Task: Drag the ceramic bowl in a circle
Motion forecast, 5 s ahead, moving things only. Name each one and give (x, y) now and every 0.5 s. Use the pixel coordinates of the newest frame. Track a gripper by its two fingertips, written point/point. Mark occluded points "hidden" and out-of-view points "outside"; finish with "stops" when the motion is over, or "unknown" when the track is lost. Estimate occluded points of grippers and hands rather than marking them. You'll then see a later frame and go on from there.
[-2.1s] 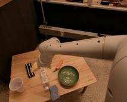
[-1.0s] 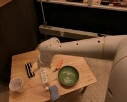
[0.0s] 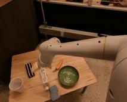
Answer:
robot's right gripper: (32, 71)/(48, 67) (43, 70)/(58, 68) (55, 71)/(71, 71) (56, 71)/(71, 71) (64, 66)/(77, 69) (75, 61)/(84, 64) (74, 63)/(82, 65) (74, 63)/(82, 65) (72, 65)/(80, 67) (73, 66)/(79, 68) (74, 68)/(81, 70)

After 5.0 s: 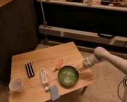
green ceramic bowl: (68, 76) (68, 76) (68, 76) (68, 76) (68, 76) (65, 75) (59, 71) (65, 67) (71, 68) (75, 74) (70, 83)
orange toy carrot: (59, 65) (59, 65) (59, 65) (59, 65) (59, 65) (59, 65) (56, 65) (58, 60) (59, 57) (61, 55) (61, 55)
robot's right gripper: (74, 68)/(81, 70) (74, 70)/(82, 71) (74, 72)/(80, 72) (74, 72)/(79, 72) (74, 72)/(78, 72) (73, 71)/(73, 71) (66, 67)/(67, 67) (71, 64)/(72, 64) (82, 63)/(82, 63) (84, 70)/(85, 70) (78, 79)/(79, 79)

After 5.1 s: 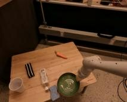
green ceramic bowl: (68, 85) (59, 79) (59, 70) (68, 69) (73, 72) (72, 80) (62, 79) (56, 73) (62, 68) (70, 72) (69, 81)
white toothpaste tube: (44, 79) (44, 79) (44, 79) (44, 79) (44, 79) (44, 79) (43, 79) (41, 79) stops
blue sponge: (54, 93) (52, 94) stops
robot's right gripper: (76, 79)/(77, 78) (66, 71)/(67, 71) (66, 64)/(67, 64) (76, 62)/(76, 62) (83, 68)/(84, 68) (79, 75)/(79, 75) (67, 72)/(68, 72) (61, 66)/(62, 65) (67, 63)/(68, 62) (79, 66)/(80, 66) (78, 74)/(79, 74)

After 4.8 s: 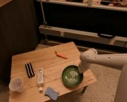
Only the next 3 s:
green ceramic bowl: (73, 76) (64, 88) (53, 84) (51, 72) (59, 72) (66, 71) (70, 71)
white toothpaste tube: (40, 79) (40, 79) (40, 79) (37, 78) stops
blue sponge: (52, 94) (51, 94) (43, 97) stops
robot's right gripper: (80, 71)/(81, 71) (72, 79)/(73, 79) (59, 74)/(59, 73) (58, 64)/(59, 64) (65, 60)/(65, 60) (74, 62)/(74, 62) (78, 70)/(78, 70)

